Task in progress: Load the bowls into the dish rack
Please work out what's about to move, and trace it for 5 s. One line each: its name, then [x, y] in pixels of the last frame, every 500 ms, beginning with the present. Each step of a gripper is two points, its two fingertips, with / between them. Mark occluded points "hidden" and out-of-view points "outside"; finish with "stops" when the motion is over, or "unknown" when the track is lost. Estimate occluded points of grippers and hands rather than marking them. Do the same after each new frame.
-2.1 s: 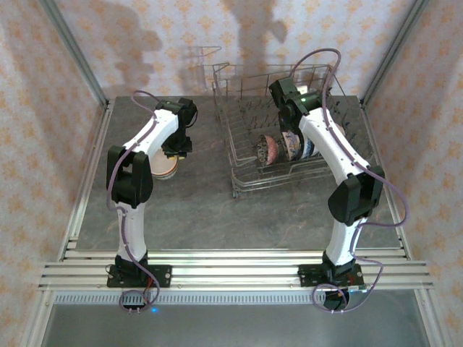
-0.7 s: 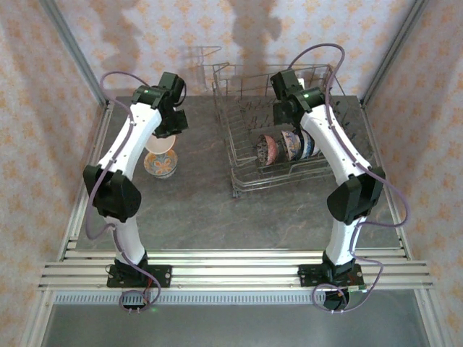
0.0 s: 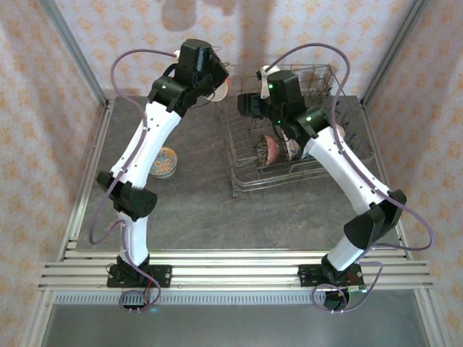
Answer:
orange bowl with white inside: [216, 87] [230, 85] [231, 84] [232, 83] [237, 82] [246, 79] [251, 77] hidden hidden hidden [321, 91]
robot's left gripper: [220, 70]/[220, 70] [231, 67]/[231, 67] [233, 66]/[233, 66] [233, 65]/[233, 65] [235, 65]/[236, 65] [231, 67]/[238, 58] [216, 65]/[230, 49] [195, 89]/[212, 78] [194, 116]/[212, 108] [200, 122]/[217, 115] [202, 120]/[218, 113]
robot's right gripper: [243, 99]/[263, 96] [236, 92]/[254, 90] [234, 90]/[248, 89] [239, 83]/[249, 84] [244, 81]/[246, 81] [253, 83]/[254, 83] [279, 82]/[280, 82] [325, 86]/[326, 86] [344, 91]/[345, 91] [344, 90]/[344, 90] [334, 90]/[334, 90]

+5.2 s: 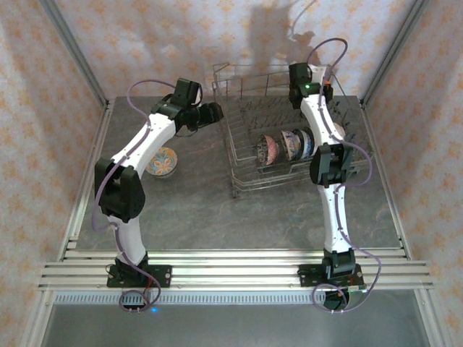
orange bowl with white inside: [321, 91] [319, 93] [319, 96] hidden hidden [312, 103] stops
yellow and blue floral bowl: [161, 162] [161, 162] [161, 162] [161, 162] [161, 162] [161, 162] [159, 163] [158, 163] [158, 163] [158, 161] [161, 151]
robot's left gripper: [203, 121]/[219, 115] [203, 122]/[219, 116] [202, 124]/[217, 117] [197, 127]/[212, 120] [172, 139]/[189, 131] [167, 158]/[183, 154] [168, 160]/[176, 159] [171, 160]/[174, 159] [171, 156]/[173, 156] [170, 152]/[170, 152] [168, 140]/[168, 140]
robot's right gripper: [330, 93]/[331, 93] [324, 94]/[329, 94] [314, 97]/[323, 97] [303, 97]/[317, 97] [312, 90]/[329, 90] [320, 113]/[338, 113] [320, 119]/[337, 120] [319, 119]/[336, 121] [317, 118]/[334, 120] [314, 114]/[331, 115] [310, 109]/[328, 111]

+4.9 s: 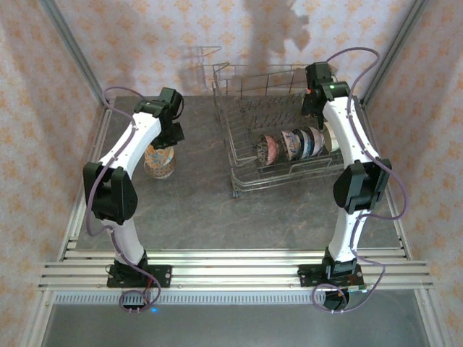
yellow and blue floral bowl: [159, 155] [171, 132] [203, 96] [210, 96] [211, 95] [211, 94] [226, 85] hidden hidden [299, 91] [301, 96]
robot's left gripper: [169, 143]/[169, 143] [175, 117]/[175, 117] [201, 81]/[201, 81] [208, 81]/[208, 80] [209, 78]/[209, 78] [210, 75]/[210, 75] [207, 85]/[218, 68] [200, 72]/[216, 53] [201, 97]/[220, 86] [202, 113]/[221, 103] [198, 118]/[216, 108]
robot's right gripper: [311, 110]/[329, 112] [283, 108]/[300, 108] [233, 104]/[247, 100] [214, 106]/[228, 101] [217, 99]/[228, 97] [224, 90]/[225, 90] [235, 88]/[236, 88] [258, 86]/[258, 87] [305, 79]/[306, 79] [309, 90]/[310, 90] [307, 96]/[307, 96]

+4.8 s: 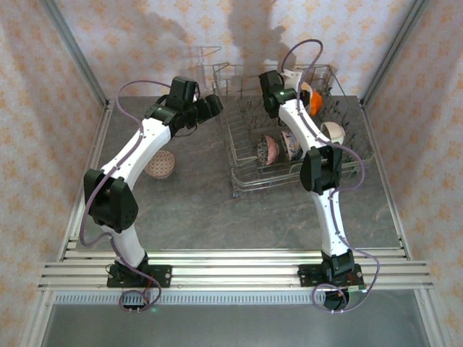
yellow and blue floral bowl: [302, 95] [299, 98] [296, 100] hidden [288, 106] stops
brown lattice-patterned bowl: [159, 165] [159, 165] [159, 165] [159, 165] [159, 165] [159, 165] [160, 162] [165, 150] [171, 137] [180, 123] [195, 108]
robot's left gripper: [199, 116]/[217, 106] [197, 118]/[215, 108] [195, 120]/[213, 109] [191, 124]/[209, 113] [175, 131]/[195, 121] [157, 153]/[176, 144] [161, 159]/[176, 154] [168, 158]/[172, 157] [173, 147]/[173, 146] [189, 98]/[189, 98] [207, 74]/[207, 74]
robot's right gripper: [308, 96]/[309, 96] [304, 98]/[305, 98] [300, 99]/[303, 100] [291, 104]/[301, 104] [286, 102]/[304, 101] [296, 93]/[318, 94] [302, 110]/[323, 110] [302, 107]/[324, 107] [297, 100]/[319, 101] [252, 102]/[274, 97] [222, 102]/[239, 95]

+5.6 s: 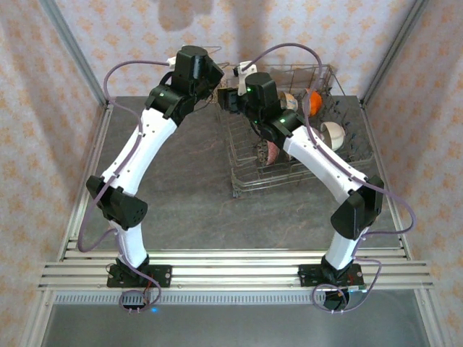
brown lattice-patterned bowl: [213, 90] [218, 87] hidden [241, 81] hidden hidden [279, 95] [280, 98] [278, 102] [274, 107] [272, 109]
robot's left gripper: [215, 69]/[215, 69] [220, 69]/[220, 69] [225, 69]/[225, 69] [224, 72]/[233, 58] [195, 72]/[207, 54] [184, 116]/[199, 105] [195, 139]/[209, 132] [208, 152]/[222, 147] [215, 157]/[229, 154] [212, 154]/[227, 151] [204, 138]/[220, 134]
robot's right gripper: [222, 91]/[237, 88] [226, 89]/[238, 89] [235, 86]/[238, 86] [256, 84]/[257, 84] [280, 81]/[281, 81] [285, 94]/[286, 94] [287, 95]/[288, 95] [287, 98]/[288, 98] [284, 101]/[284, 101] [276, 104]/[285, 105] [273, 92]/[294, 95]

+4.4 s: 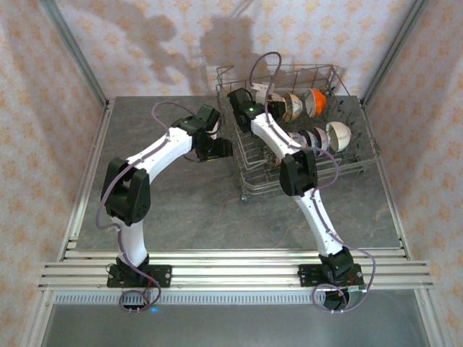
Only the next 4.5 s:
orange bowl with white inside: [315, 103] [315, 103] [315, 103] [315, 103] hidden [299, 108] [272, 108] stops
yellow and blue floral bowl: [292, 107] [292, 107] [292, 107] hidden hidden [273, 108] [246, 110] stops
brown lattice-patterned bowl: [274, 107] [273, 109] [271, 111] [271, 111] [268, 110] [254, 108] [226, 110] stops
grey wire dish rack: [297, 132] [297, 132] [297, 132] [297, 132] [293, 131] [269, 126] [237, 128] stops
robot's left gripper: [214, 157]/[228, 154] [203, 141]/[220, 136] [220, 128]/[237, 123] [237, 138]/[248, 134] [240, 133]/[241, 132] [205, 123]/[206, 123] [168, 125]/[169, 125] [114, 126]/[140, 113] [119, 192]/[145, 184] [128, 169]/[153, 164]
robot's right gripper: [279, 103]/[285, 104] [272, 97]/[291, 99] [280, 81]/[303, 84] [301, 93]/[320, 96] [306, 93]/[324, 96] [320, 95]/[338, 99] [324, 101]/[344, 105] [344, 128]/[369, 136] [329, 175]/[353, 185] [314, 162]/[339, 169]

